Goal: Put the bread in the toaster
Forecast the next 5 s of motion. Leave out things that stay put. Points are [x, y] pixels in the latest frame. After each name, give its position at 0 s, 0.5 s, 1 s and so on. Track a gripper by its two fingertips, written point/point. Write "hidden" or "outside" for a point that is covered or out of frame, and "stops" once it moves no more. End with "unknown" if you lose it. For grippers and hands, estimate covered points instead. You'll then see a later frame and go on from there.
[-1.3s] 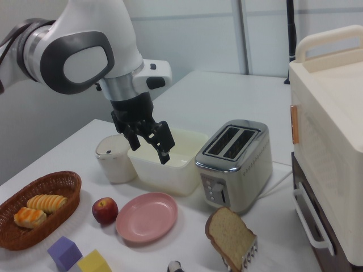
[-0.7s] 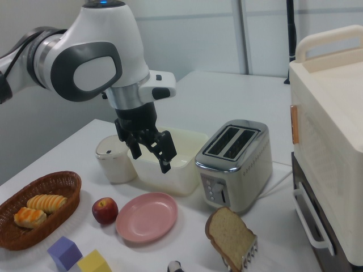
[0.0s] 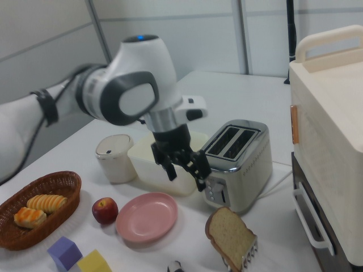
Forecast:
slice of bread: [231, 239] [231, 239] [231, 239] [232, 238] [234, 237] [235, 234] [234, 187] [231, 141] [212, 118] [210, 122] [212, 128]
gripper: [202, 189]/[176, 180] [215, 216]/[188, 206] [223, 224]/[196, 214] [228, 229]/[202, 219] [218, 229]/[214, 227] [227, 226]/[222, 224] [226, 191]/[224, 190] [219, 137]/[217, 136] [200, 113]/[197, 113] [199, 123]/[197, 123] [199, 129]/[197, 129]

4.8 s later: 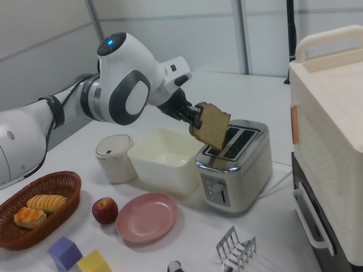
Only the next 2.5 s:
slice of bread: [210, 126] [214, 131] [218, 136] [221, 141] stops
gripper: [200, 126]/[197, 125] [199, 136]/[196, 135] [205, 138]/[190, 136] [209, 139]/[184, 135] [176, 141]/[151, 136] [127, 134]/[103, 124]

